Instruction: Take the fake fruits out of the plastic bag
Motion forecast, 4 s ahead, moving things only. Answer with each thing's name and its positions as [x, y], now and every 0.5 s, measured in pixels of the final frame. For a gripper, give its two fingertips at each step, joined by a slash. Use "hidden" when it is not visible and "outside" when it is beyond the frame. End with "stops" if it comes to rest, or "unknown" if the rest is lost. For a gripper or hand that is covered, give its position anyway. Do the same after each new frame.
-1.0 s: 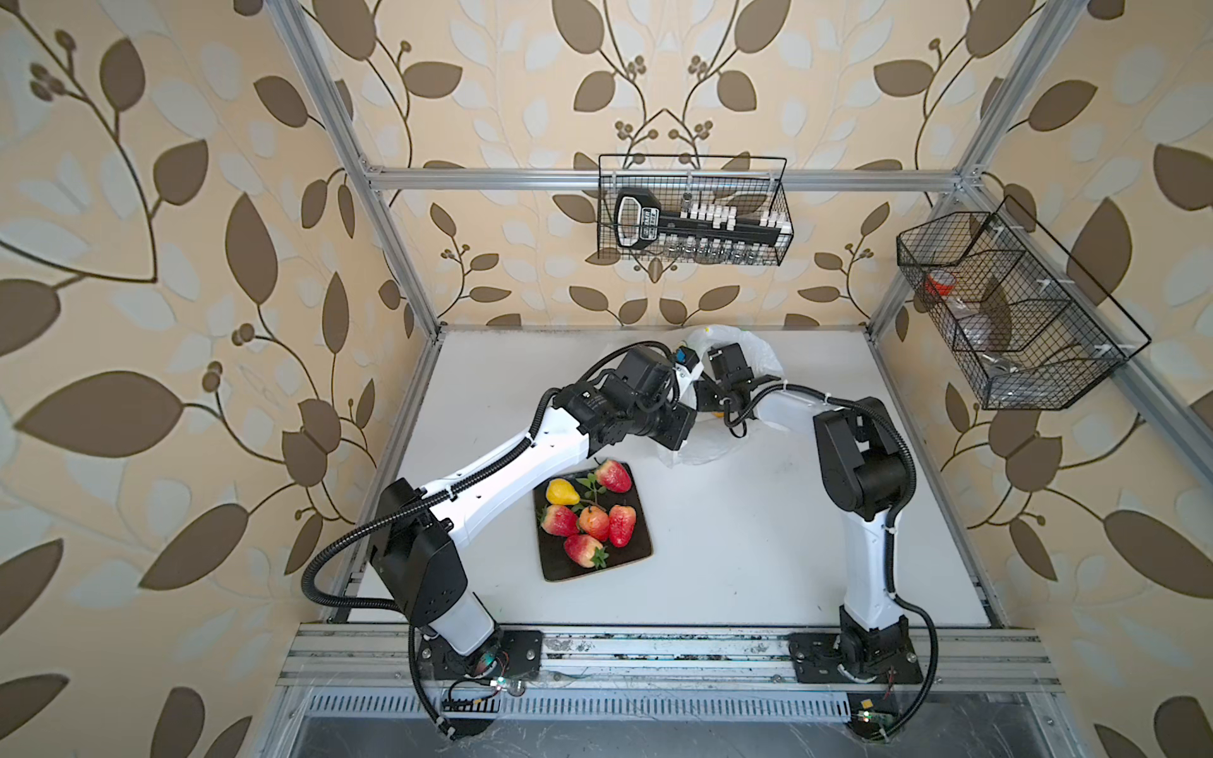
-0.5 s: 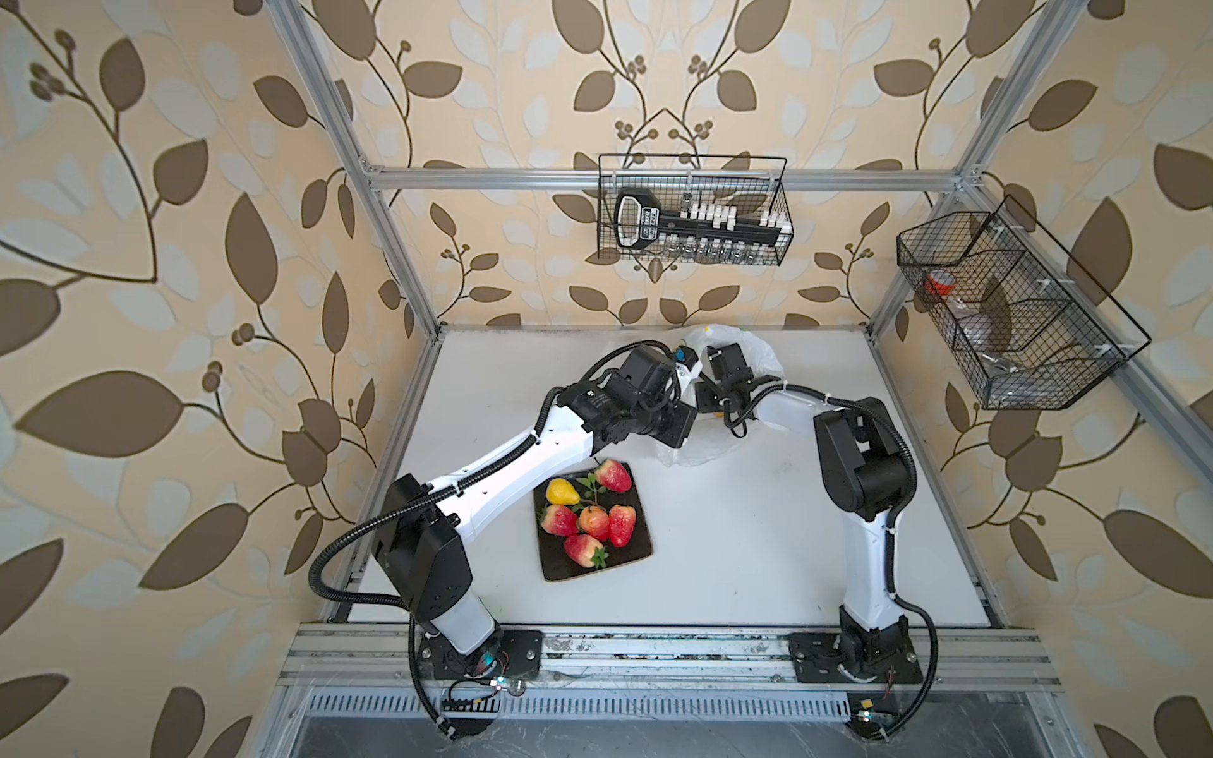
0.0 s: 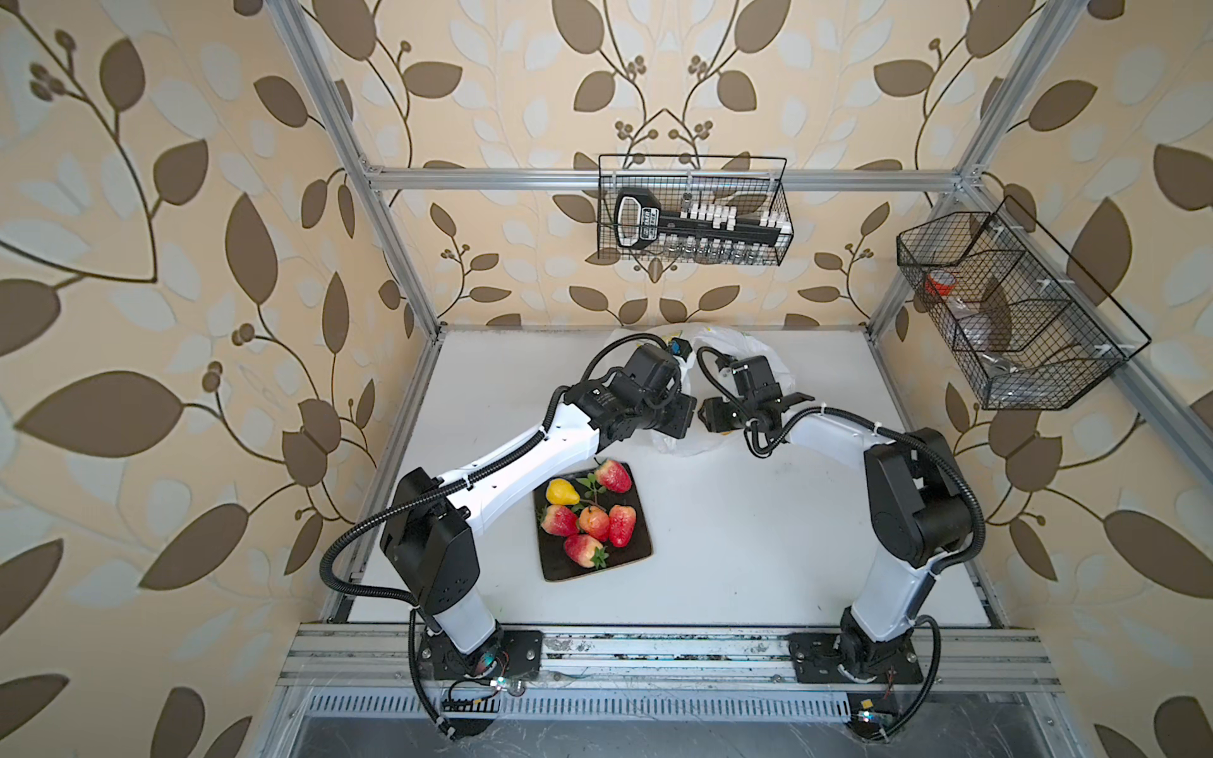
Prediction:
yellow-orange fake pear: [715, 411] [730, 429] [746, 447] [685, 467] [622, 472] hidden [614, 498] stops
left gripper: [694, 421]/[688, 413] [694, 428]/[691, 417] [694, 436]/[695, 420] [631, 418]/[632, 388] [574, 421]/[567, 387] [557, 430]/[547, 395] [538, 427]/[519, 402] [474, 449]/[486, 439] [478, 455]/[510, 449]
right gripper: [707, 426]/[701, 404] [718, 441]/[729, 422] [729, 456]/[756, 440] [670, 481]/[699, 459] [610, 486]/[633, 467] [595, 492]/[619, 478] [656, 443]/[690, 429] [762, 448]/[790, 432] [802, 449]/[831, 445]

